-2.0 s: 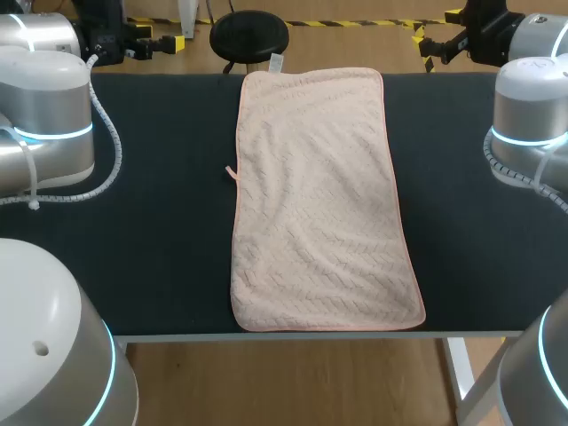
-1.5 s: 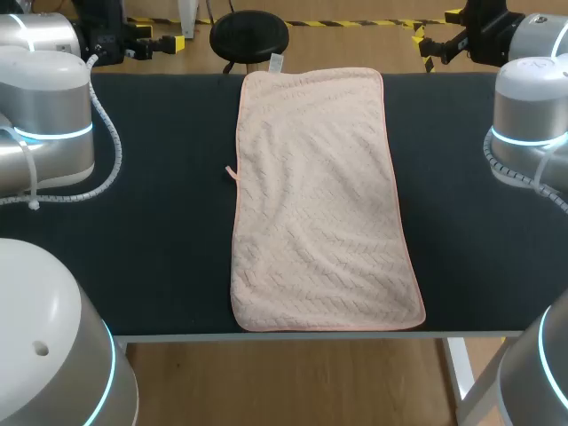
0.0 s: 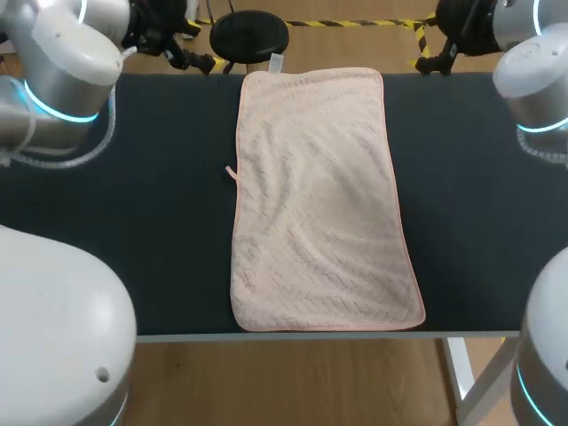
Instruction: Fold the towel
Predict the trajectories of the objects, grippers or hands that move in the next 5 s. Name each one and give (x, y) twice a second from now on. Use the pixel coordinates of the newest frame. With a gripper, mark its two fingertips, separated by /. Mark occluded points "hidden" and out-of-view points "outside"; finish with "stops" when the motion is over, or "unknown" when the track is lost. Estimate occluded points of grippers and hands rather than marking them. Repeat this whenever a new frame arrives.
robot's left gripper: (202, 32)/(222, 61) (205, 29)/(221, 59) (215, 58)/(222, 92) (224, 84)/(227, 119) (241, 106)/(246, 138) (243, 118)/(247, 150) (245, 133)/(246, 164) (248, 140)/(248, 171) (248, 147)/(249, 178) (249, 153)/(250, 183) (251, 161)/(251, 176)
robot's right gripper: (408, 64)/(424, 26) (416, 67)/(420, 26) (405, 87)/(405, 50) (389, 128)/(388, 93) (387, 147)/(387, 115) (384, 160)/(384, 130) (382, 169)/(381, 140) (382, 172)/(381, 144) (380, 173)/(379, 145) (382, 177)/(380, 149) (382, 175)/(381, 156)

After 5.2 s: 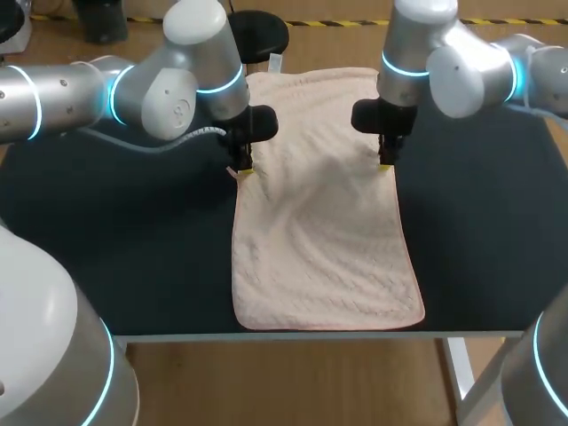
pink towel: (319, 203) (320, 201) (321, 188) (320, 150) (318, 100) (314, 65) (311, 40) (310, 53) (306, 70) (301, 83) (301, 106)
robot's left gripper: (251, 165)/(251, 172) (251, 163)/(251, 163) (250, 124)/(250, 124) (241, 61)/(241, 62) (246, 2)/(246, 3) outside outside outside (232, 19)/(232, 19) (224, 31)/(225, 31) (219, 61)/(219, 62)
robot's right gripper: (382, 171)/(382, 160) (382, 163)/(382, 163) (387, 128)/(387, 128) (401, 69)/(401, 69) (407, 5)/(407, 4) outside outside outside (385, 20)/(385, 19) (388, 24)/(388, 23) (388, 51)/(388, 50)

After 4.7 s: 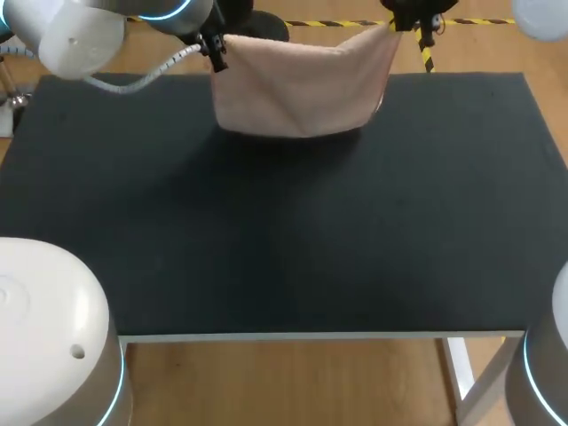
pink towel: (300, 87) (302, 119) (301, 141) (299, 147) stops
robot's left gripper: (222, 40)/(222, 41) (222, 76)/(222, 76) (227, 101)/(227, 101) (230, 112)/(230, 112) (234, 105)/(238, 112) (223, 81)/(235, 114) (198, 71)/(202, 104) (192, 70)/(195, 102) stops
robot's right gripper: (389, 31)/(389, 31) (384, 70)/(384, 70) (369, 96)/(369, 95) (363, 108)/(362, 107) (362, 110)/(362, 103) (369, 115)/(370, 84) (364, 120)/(366, 87) (368, 123)/(364, 87) (367, 122)/(364, 87) (384, 115)/(392, 88) (376, 121)/(393, 107)

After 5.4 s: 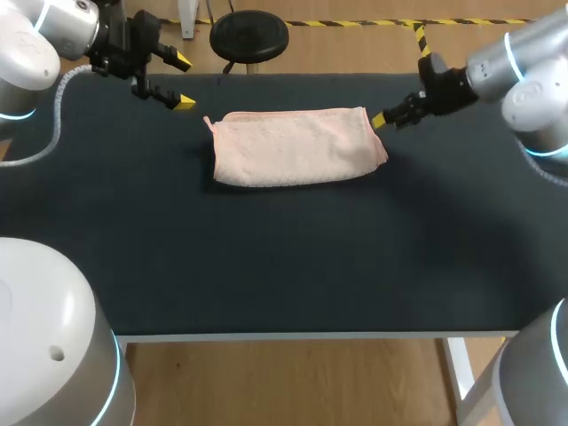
pink towel: (297, 147) (297, 147) (297, 147) (297, 147) (297, 147) (297, 147) (290, 144) (282, 141) (272, 140) (257, 143) (251, 143)
robot's right gripper: (372, 126)/(391, 127) (368, 131)/(386, 142) (367, 136)/(385, 149) (361, 140)/(379, 152) (353, 141)/(369, 155) (342, 141)/(356, 155) (345, 147)/(352, 151) (335, 129)/(336, 130) (275, 122)/(276, 123) (246, 137)/(248, 137) (215, 141)/(229, 135)

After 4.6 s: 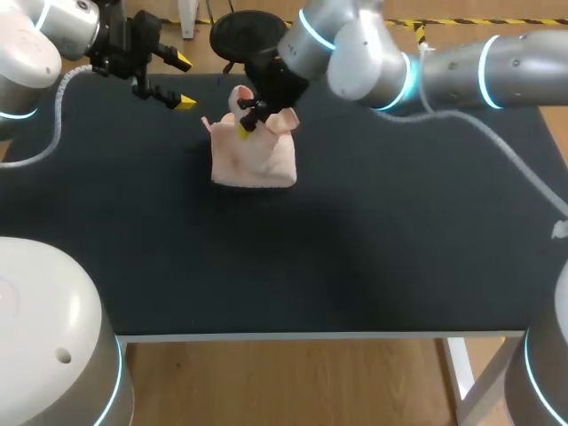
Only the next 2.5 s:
pink towel: (254, 144) (250, 143) (248, 145) (248, 145) (248, 145) (238, 151)
robot's right gripper: (240, 140)/(241, 140) (208, 140)/(225, 131) (231, 137)/(258, 123) (248, 144)/(265, 133) (240, 165)/(240, 165) (228, 191)/(228, 191)

